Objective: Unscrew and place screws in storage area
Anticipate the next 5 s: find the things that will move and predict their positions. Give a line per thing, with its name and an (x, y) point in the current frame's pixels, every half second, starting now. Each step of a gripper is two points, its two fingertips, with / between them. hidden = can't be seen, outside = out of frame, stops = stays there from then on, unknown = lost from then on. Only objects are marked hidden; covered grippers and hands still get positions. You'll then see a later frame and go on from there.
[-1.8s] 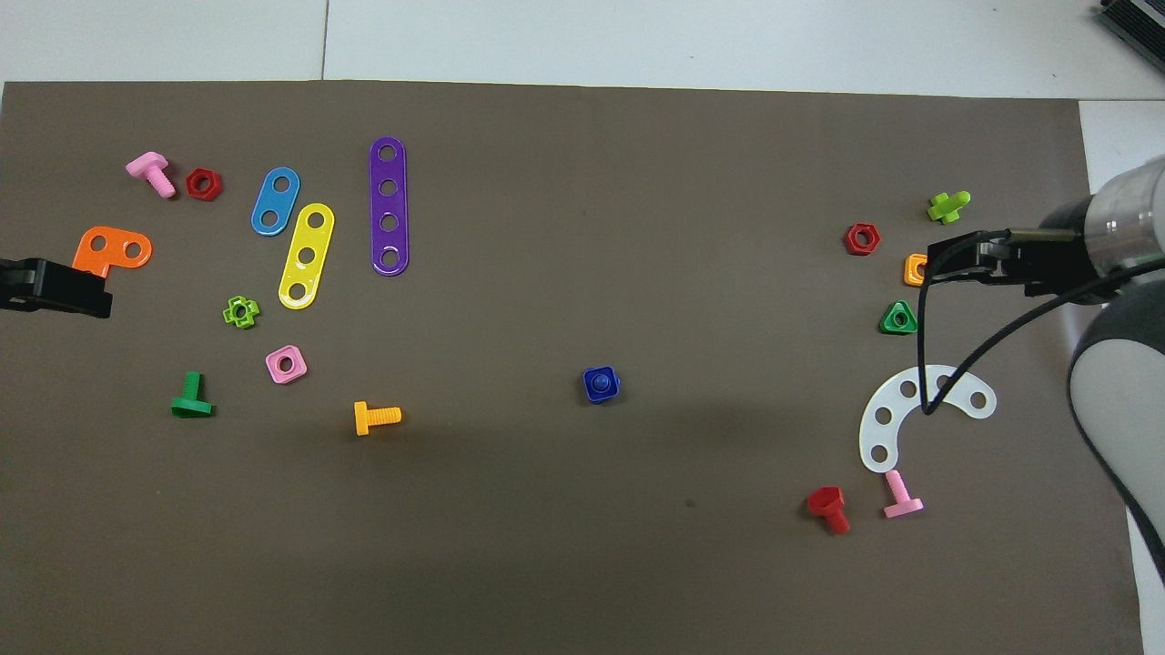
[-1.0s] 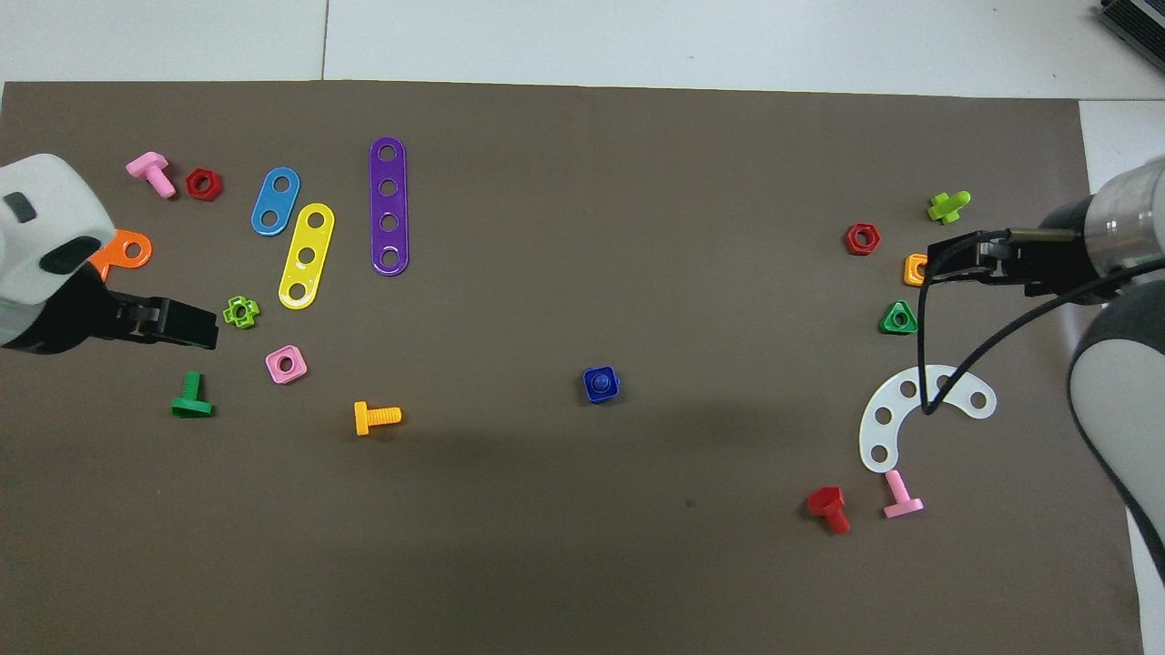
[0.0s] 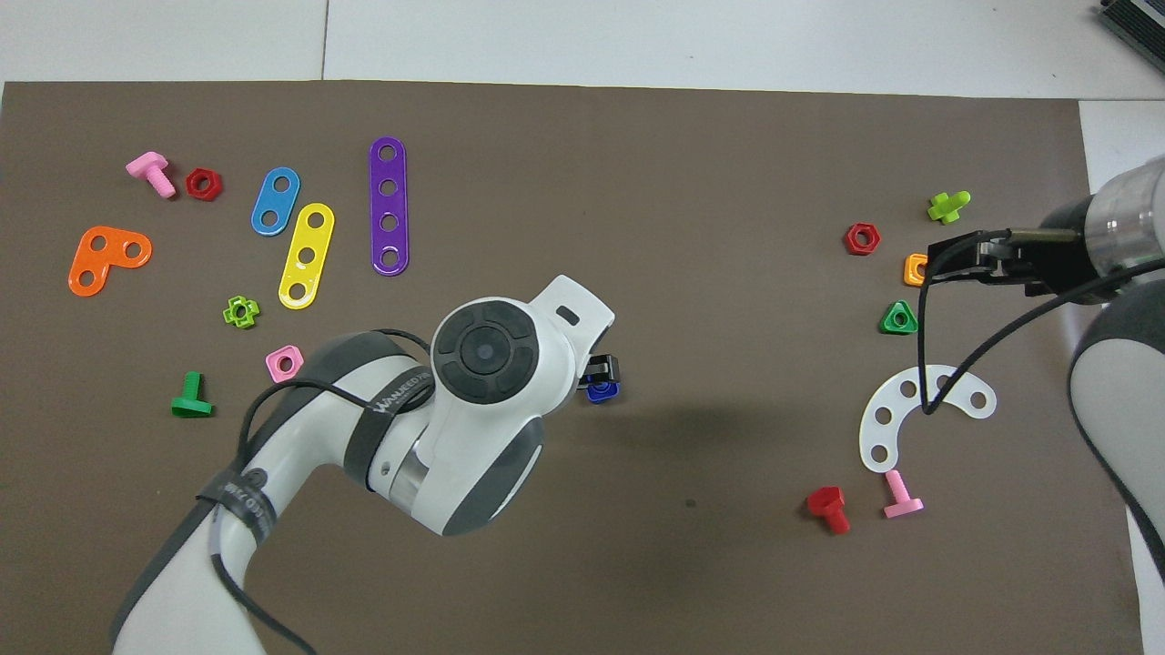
blue square nut: (601, 384) hidden hidden hidden hidden hidden hidden (506, 313) (407, 307) (370, 327) (359, 346)
robot's left gripper: (589, 373)/(519, 381) (611, 371)/(551, 382) (622, 377)/(568, 388) (622, 380)/(573, 390) (618, 382)/(574, 390) (611, 382)/(580, 388) (618, 368)/(586, 374) (551, 318)/(517, 327) (413, 301)/(379, 304) (363, 339)/(331, 339) (363, 331)/(296, 330)

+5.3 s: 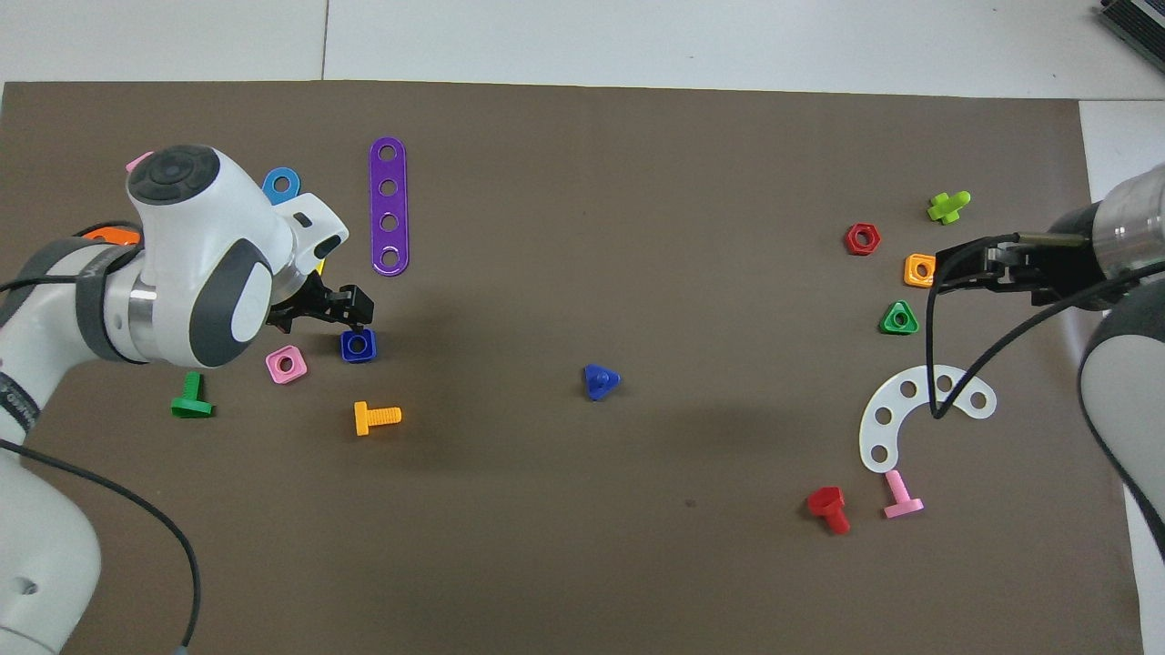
blue triangular-head screw: (601, 382) (601, 382) (601, 382) hidden hidden hidden hidden (811, 262) (841, 273) stops
robot's left gripper: (279, 313)/(205, 314) (165, 379)/(79, 385) (118, 385)/(22, 393) (99, 338)/outside (105, 335)/(0, 338) (94, 335)/outside stops
robot's right gripper: (987, 292)/(897, 282) (780, 311)/(703, 299) (648, 343)/(584, 335) (629, 385)/(580, 383) (621, 380)/(582, 378) (610, 379)/(595, 379) (702, 307)/(690, 304) (837, 256)/(824, 252) (859, 272)/(846, 270) (868, 274)/(831, 265) (943, 258)/(868, 244)

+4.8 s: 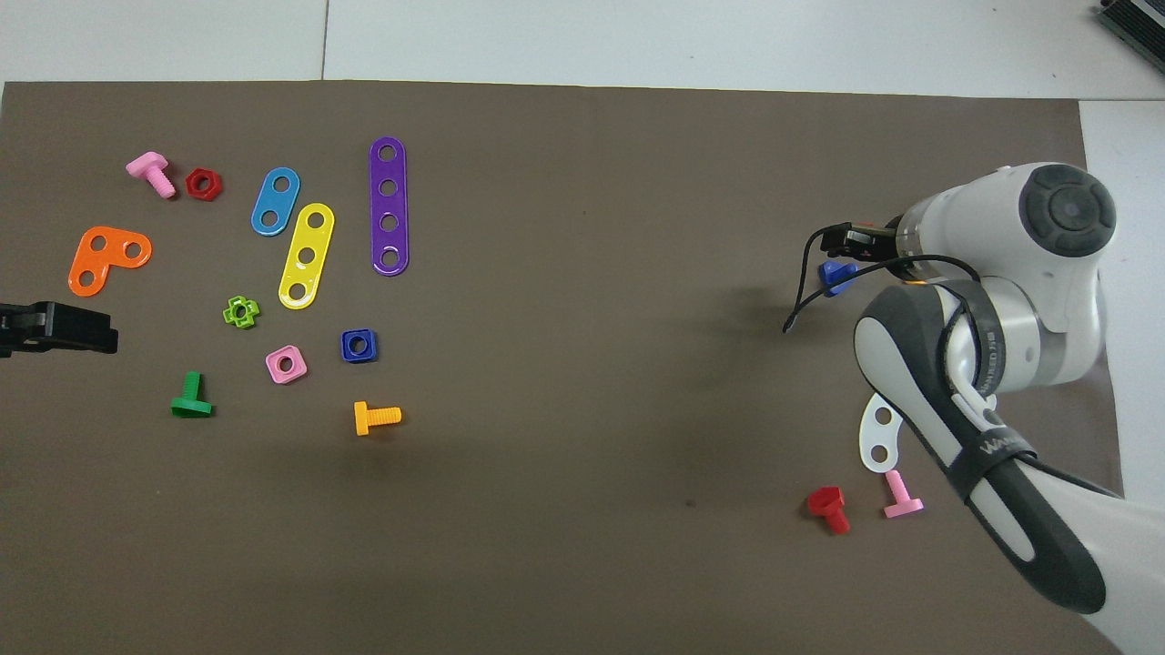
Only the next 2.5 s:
robot's right gripper: (914, 259)/(844, 244) (1026, 274)/(934, 257) (1124, 281)/(1015, 264) (1112, 312)/(1003, 298) (1098, 316)/(992, 306) (1098, 318)/(992, 308)

